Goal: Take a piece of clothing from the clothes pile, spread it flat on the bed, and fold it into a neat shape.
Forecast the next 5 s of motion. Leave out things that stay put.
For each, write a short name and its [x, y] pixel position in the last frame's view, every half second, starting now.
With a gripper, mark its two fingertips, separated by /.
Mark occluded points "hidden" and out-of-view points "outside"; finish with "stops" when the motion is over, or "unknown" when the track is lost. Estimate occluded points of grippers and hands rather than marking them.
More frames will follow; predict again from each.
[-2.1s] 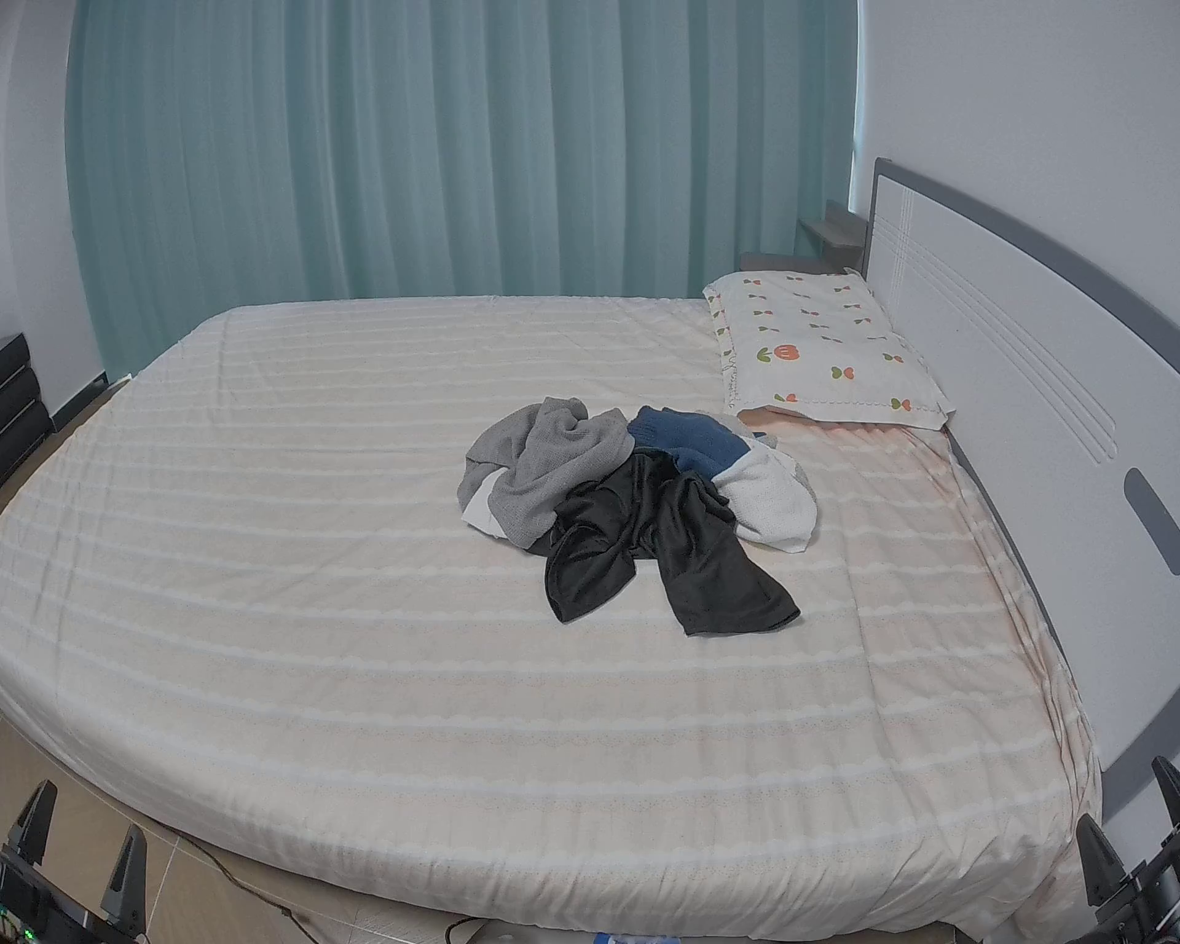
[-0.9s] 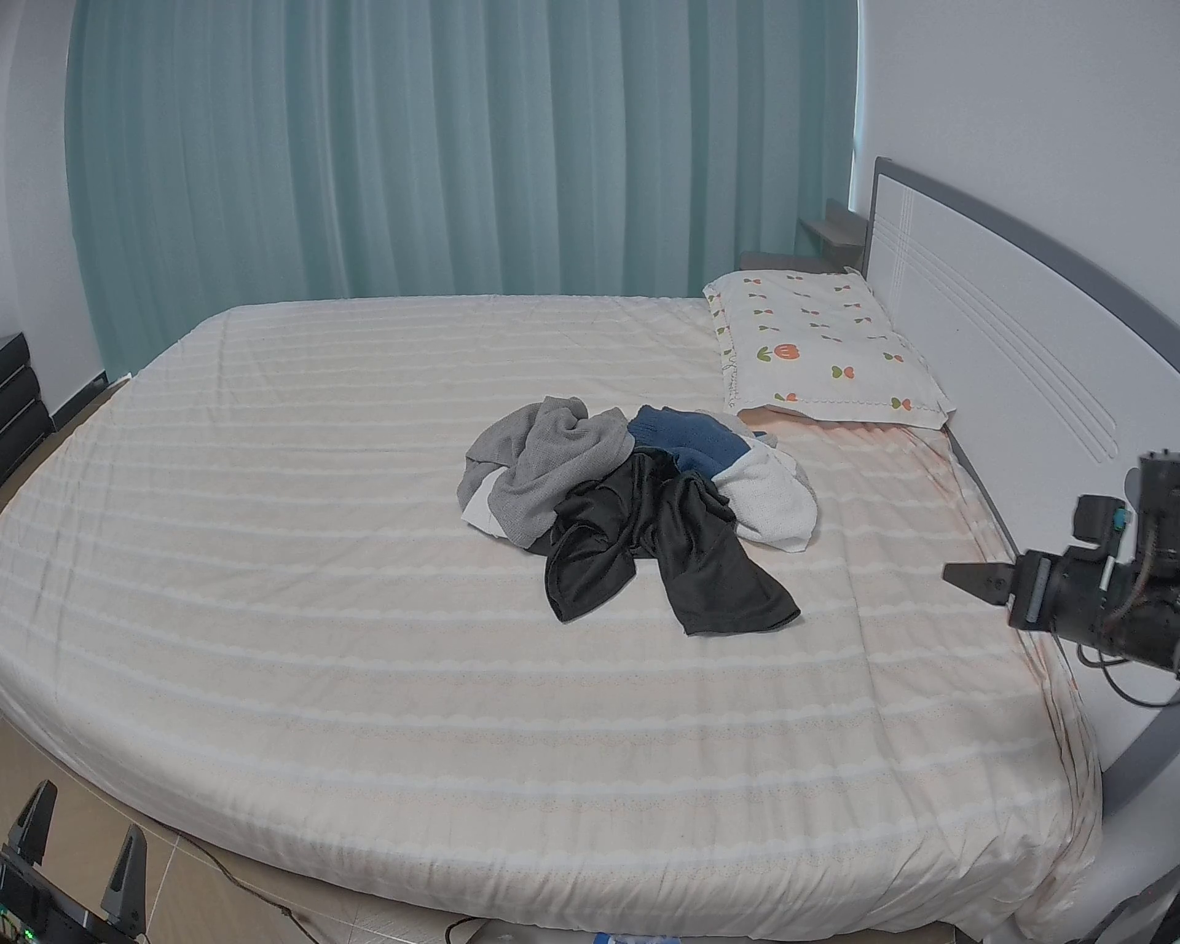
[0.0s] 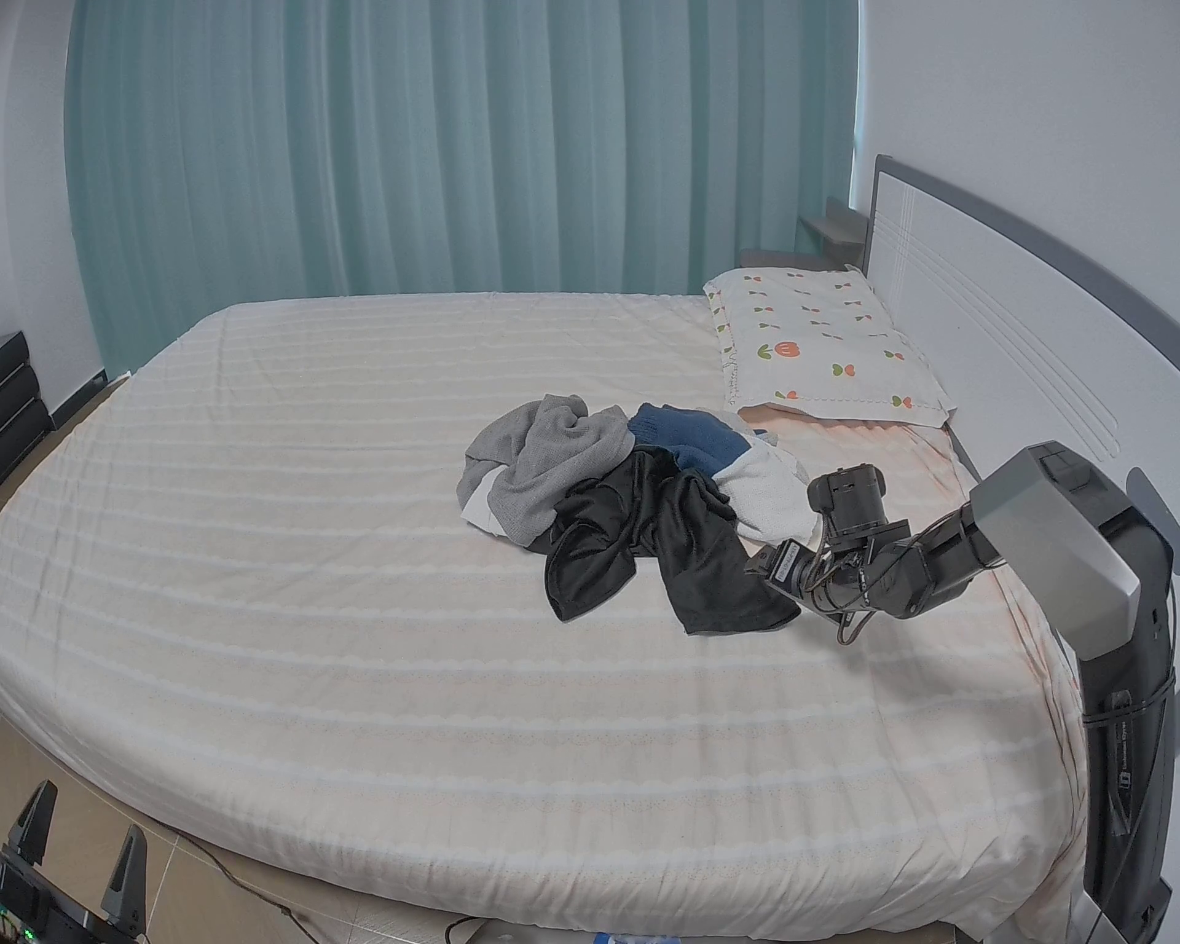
black T-shirt: [664, 540] [664, 540] [659, 540] [663, 545] [680, 568] [702, 591] [706, 596] [709, 598] [716, 601] [729, 597] [756, 588]
robot's left gripper: [55, 786]/[138, 829] [55, 786]/[138, 829] [55, 786]/[138, 829] [55, 786]/[138, 829] [58, 785]/[142, 833] [5, 716]/[76, 771] [151, 705]/[232, 768] [292, 691]/[387, 737] [419, 676]/[515, 708] [506, 645]/[596, 670] [549, 604]/[632, 620]
robot's right gripper: [752, 562]/[814, 600] [722, 583]/[777, 613] [744, 593]/[748, 595] [769, 632]/[772, 635] [828, 645]/[831, 648] [866, 616]/[868, 620] [863, 606]/[865, 609] [878, 597]/[880, 600] [886, 579]/[888, 582] [868, 529]/[871, 533] [871, 476]/[873, 480]

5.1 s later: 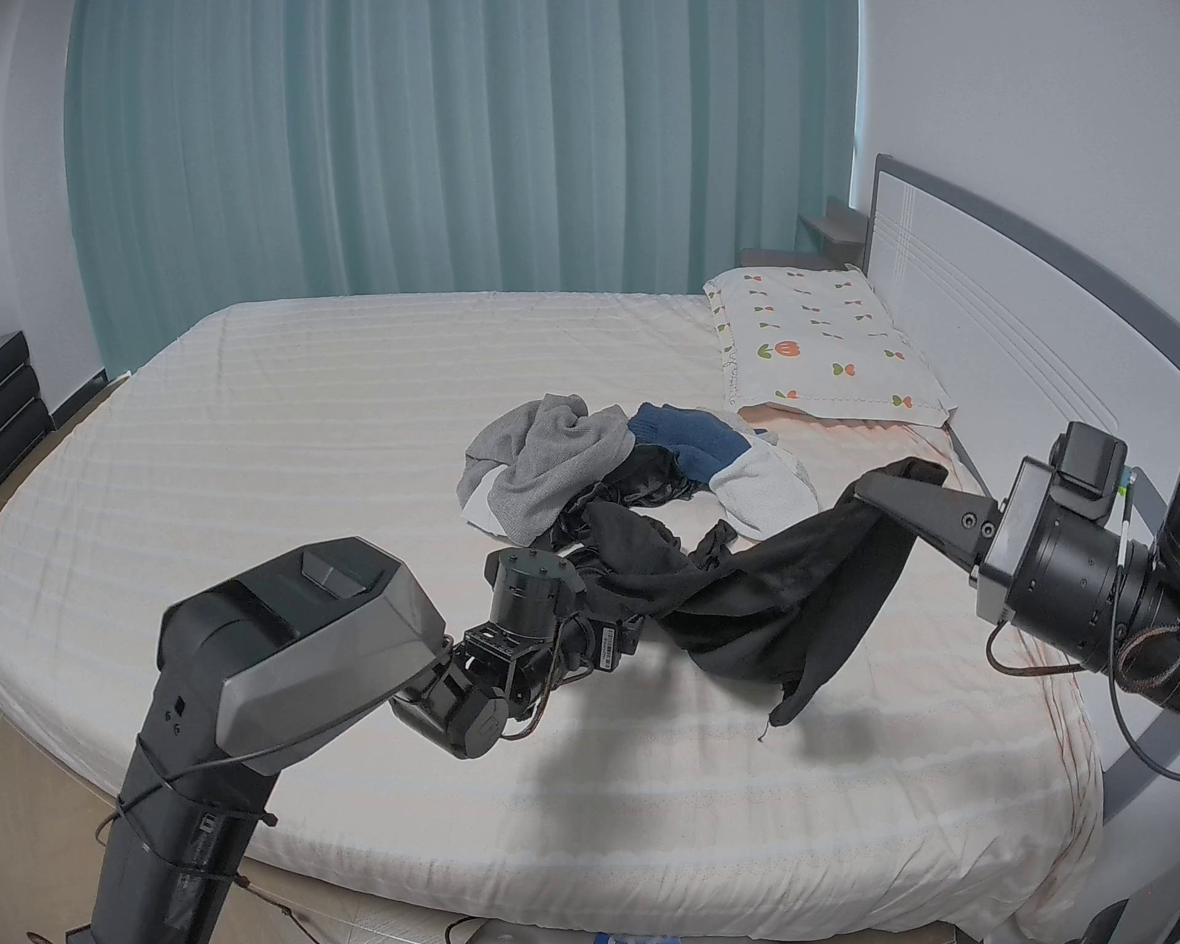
black T-shirt: [761, 586] [784, 562] [769, 583] [743, 577] [715, 591] [694, 615] [690, 611] [691, 604] [687, 590] [682, 576] [675, 568]
robot's left gripper: [555, 602]/[637, 617] [570, 606]/[621, 608] [563, 614]/[568, 613] [541, 529]/[548, 527] [485, 476]/[493, 472] [465, 550]/[472, 545] [470, 545]/[477, 540] [459, 527]/[465, 521] [454, 508]/[460, 502] [433, 476]/[439, 470] [417, 458]/[423, 452]
robot's right gripper: [876, 459]/[877, 463] [905, 387]/[906, 392] [898, 416]/[899, 421] [862, 408]/[865, 412] [901, 319]/[904, 324] [890, 407]/[893, 411] [882, 415]/[885, 419] [890, 407]/[894, 411] [904, 373]/[908, 377] [898, 358]/[901, 362] [904, 351]/[907, 355]

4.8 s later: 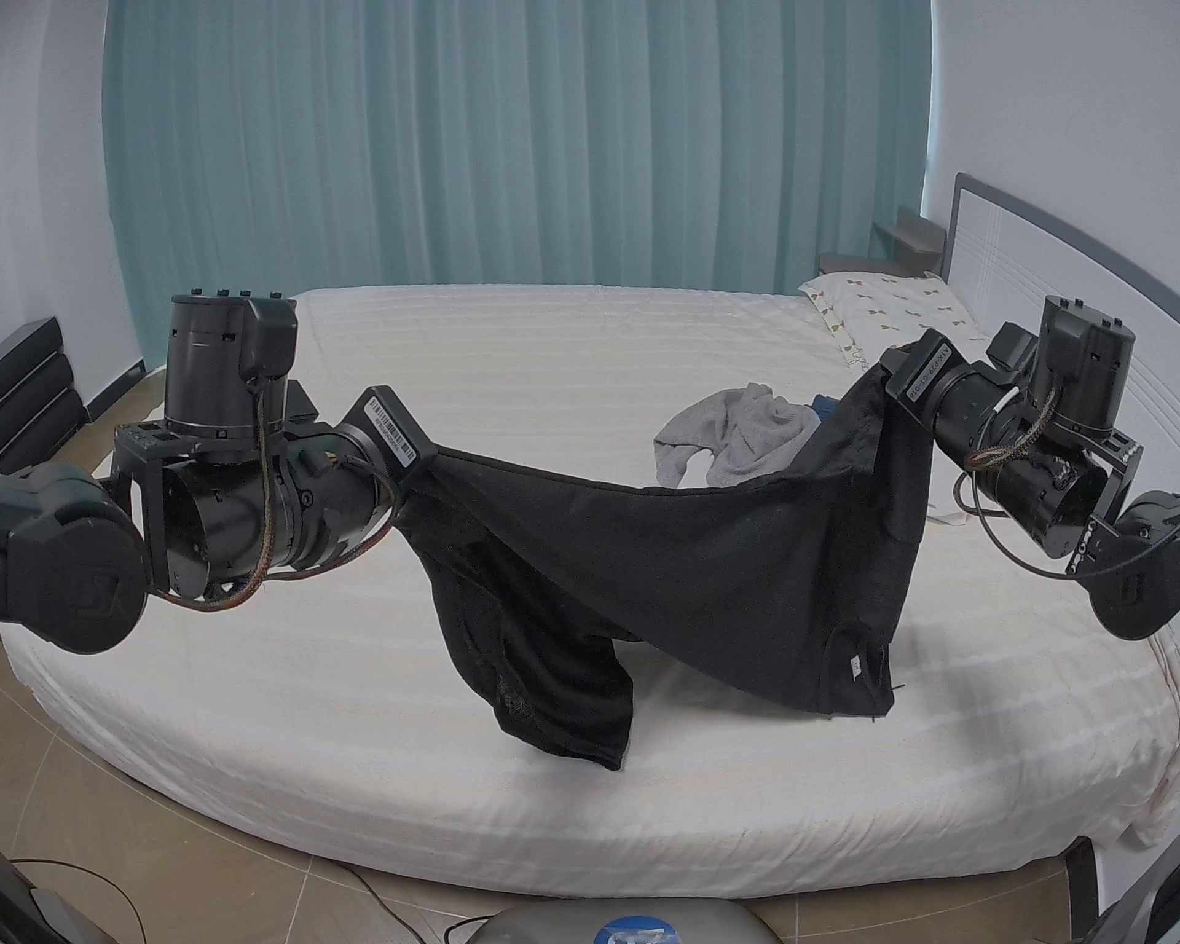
black T-shirt: [678, 572] [670, 564] [665, 565] [667, 566] [682, 565] [696, 565] [707, 502] [715, 473] [711, 531] [689, 609] [675, 664]
robot's left gripper: [426, 465]/[433, 458] [411, 453]/[417, 447] [401, 448]/[406, 442] [384, 459]/[390, 452] [391, 492]/[397, 486] [398, 490]/[404, 483] [363, 348]/[369, 340] [451, 378]/[456, 372] [505, 442]/[510, 437] [526, 502]/[531, 497] [483, 570]/[535, 517]
robot's right gripper: [893, 349]/[897, 353] [909, 347]/[912, 351] [908, 347]/[911, 351] [905, 350]/[908, 354] [912, 376]/[916, 379] [965, 353]/[968, 357] [1093, 90]/[1094, 97] [1008, 139]/[1011, 143] [941, 251]/[944, 255] [882, 402]/[885, 405] [828, 462]/[878, 509]

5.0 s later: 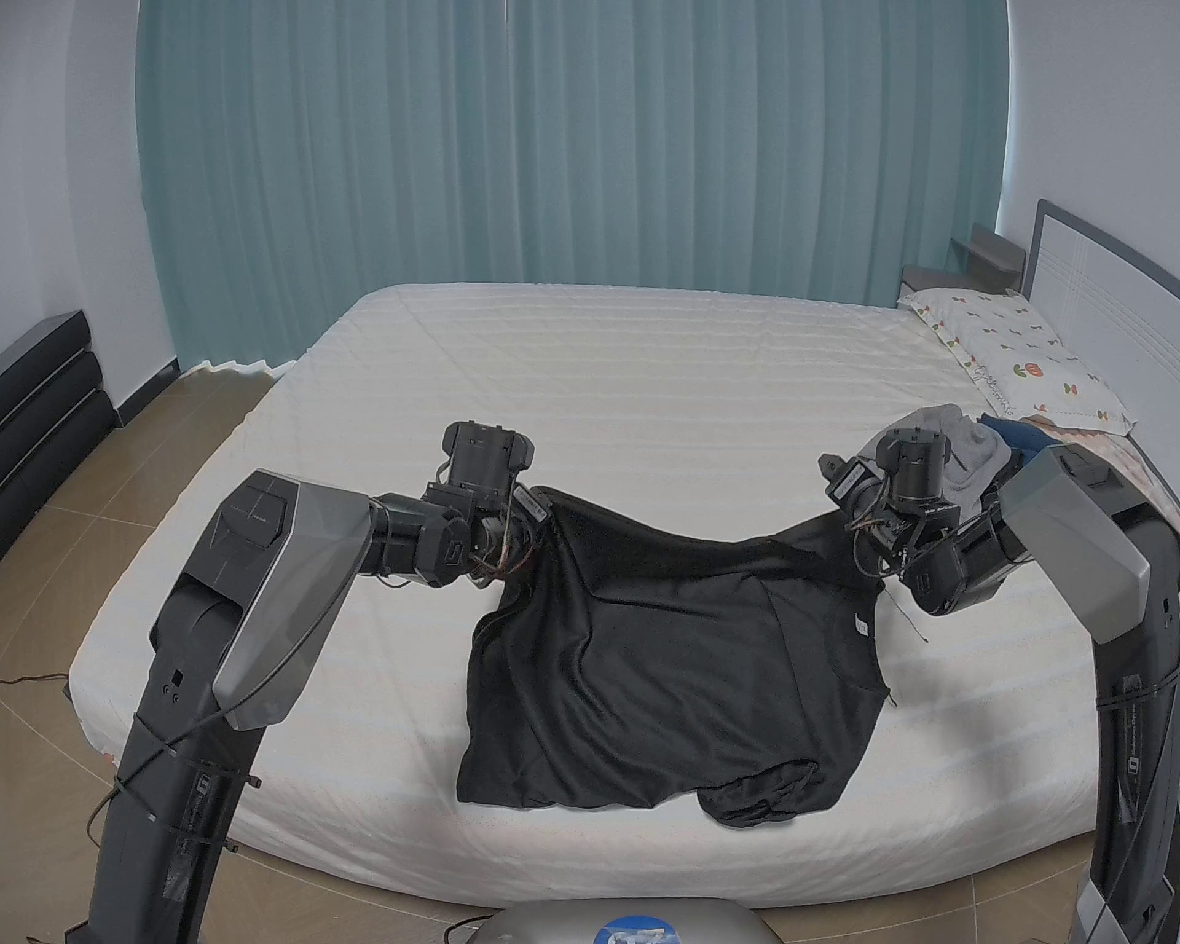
black T-shirt: [675, 664] [673, 673] [672, 670] [671, 662] [670, 654] [667, 638] [667, 638] [667, 638] [666, 637] [656, 634] [648, 629]
robot's left gripper: [483, 570]/[535, 517] [424, 590]/[476, 536] [405, 615]/[460, 564] [402, 672]/[462, 617] [433, 748]/[504, 693] [439, 747]/[514, 699] [459, 739]/[533, 695] [459, 740]/[530, 706] [466, 733]/[471, 731] [419, 723]/[422, 720] [385, 704]/[388, 701]
robot's right gripper: [828, 462]/[878, 509] [868, 433]/[904, 491] [864, 524]/[904, 578] [882, 600]/[927, 651] [886, 694]/[937, 737] [880, 701]/[932, 742] [879, 699]/[930, 741] [876, 699]/[928, 740] [856, 698]/[910, 738] [828, 673]/[882, 714] [864, 658]/[866, 660]

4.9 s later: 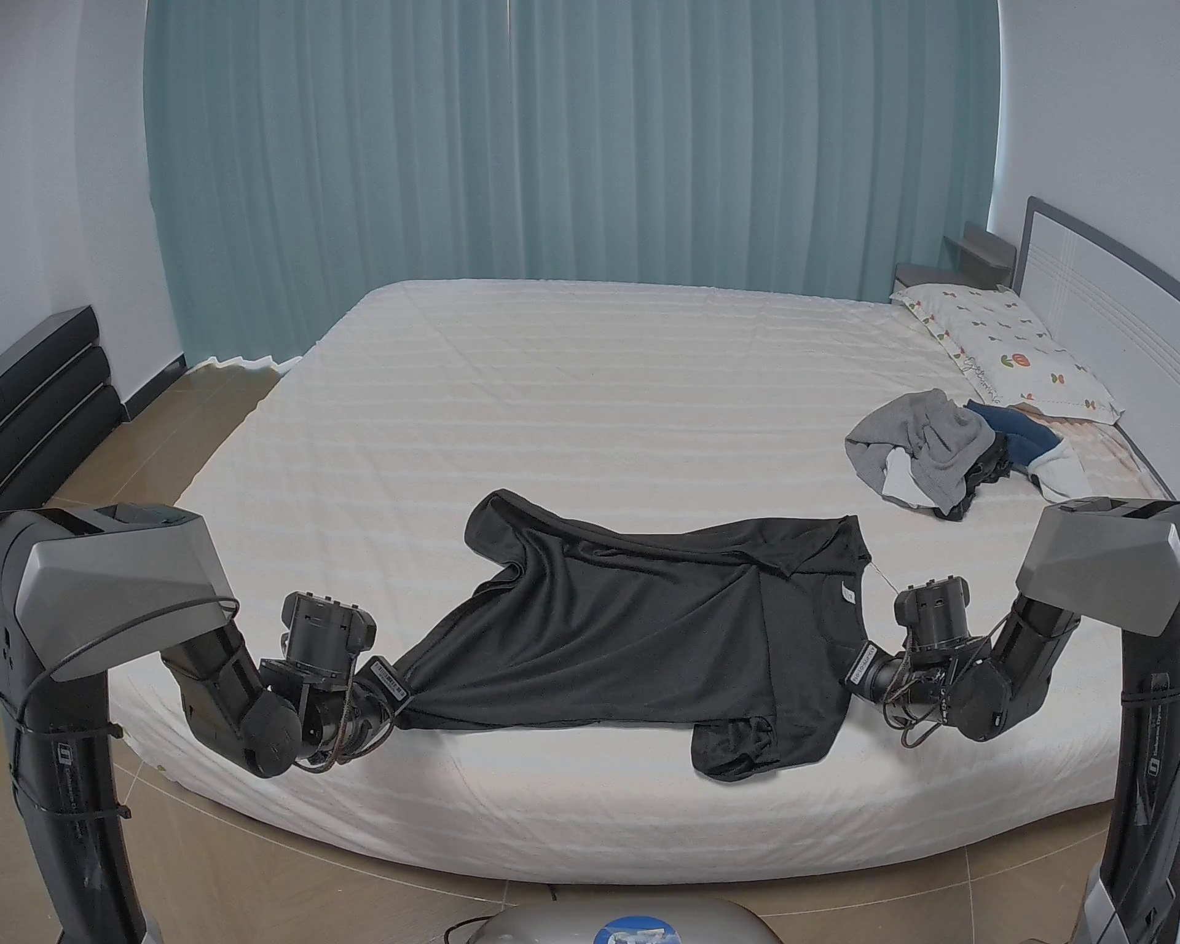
black T-shirt: [649, 631] [645, 623] [638, 616] [631, 612] [631, 614] [631, 615] [634, 622] [640, 632] [651, 646] [661, 659] [667, 667]
robot's left gripper: [388, 705]/[391, 702] [376, 698]/[379, 695] [338, 681]/[341, 677] [323, 671]/[325, 668] [332, 677]/[334, 674] [342, 687]/[345, 684] [344, 691]/[347, 688] [373, 751]/[377, 749] [394, 794]/[398, 793] [372, 791]/[448, 758] [371, 747]/[438, 701]
robot's right gripper: [855, 669]/[858, 671] [883, 594]/[886, 596] [870, 579]/[873, 582] [862, 583]/[867, 588] [847, 592]/[895, 634] [784, 659]/[843, 690] [818, 692]/[822, 693] [898, 723]/[901, 724] [937, 747]/[940, 748] [906, 710]/[968, 731] [906, 684]/[967, 709]

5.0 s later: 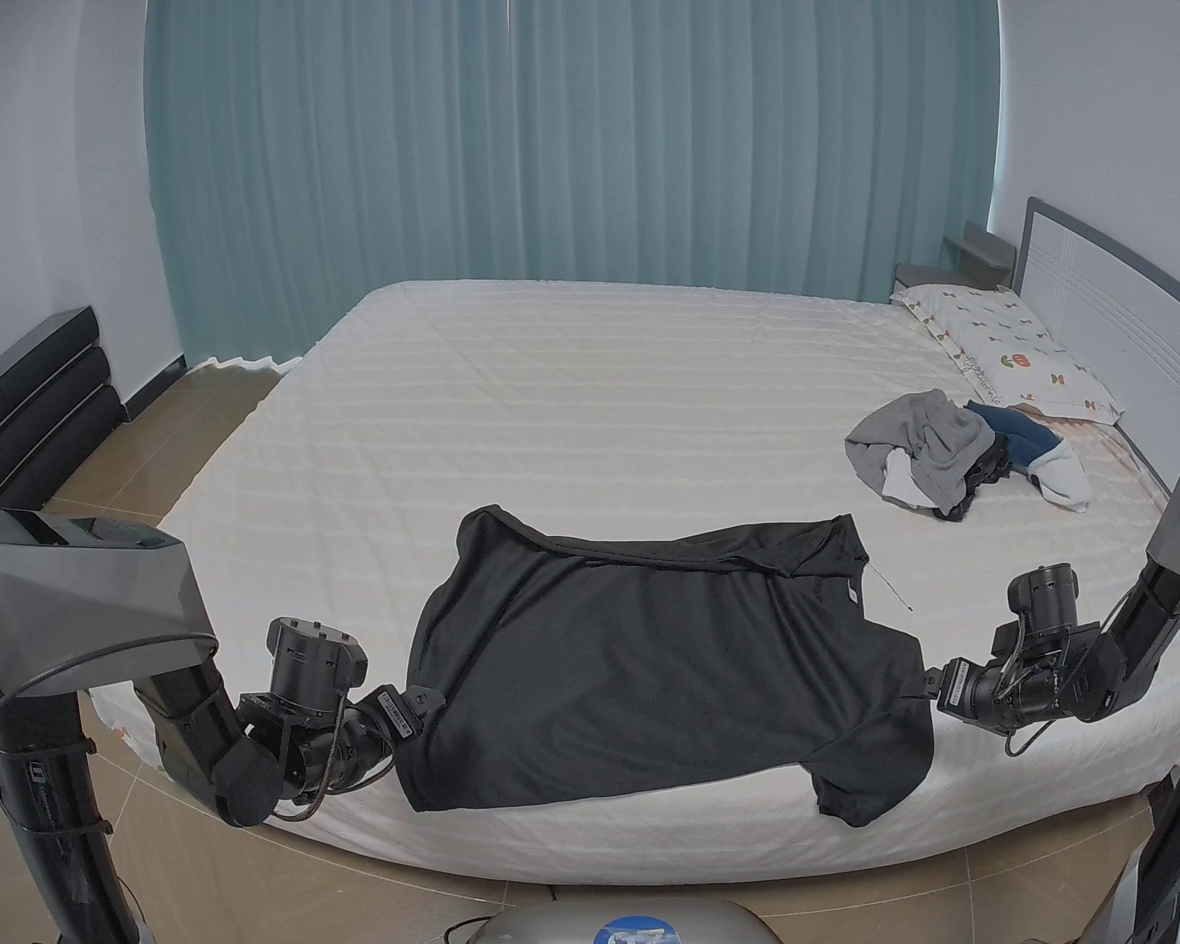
black T-shirt: [667, 667] [666, 706] [666, 715] [650, 717] [643, 734] [643, 751] [643, 752] [643, 751] [639, 743] stops
robot's left gripper: [371, 747]/[438, 701] [377, 725]/[443, 676] [389, 716]/[448, 658] [394, 714]/[454, 657] [389, 689]/[446, 630] [396, 642]/[455, 589] [415, 590]/[472, 542] [428, 589]/[462, 562] [417, 544]/[421, 540] [415, 549]/[418, 546] [415, 554]/[418, 551]
robot's right gripper: [906, 684]/[967, 709] [891, 669]/[952, 699] [882, 664]/[944, 694] [881, 666]/[943, 695] [874, 672]/[937, 699] [872, 672]/[935, 699] [873, 670]/[935, 701] [874, 658]/[935, 691] [859, 574]/[914, 619] [800, 564]/[856, 604] [819, 569]/[823, 571]

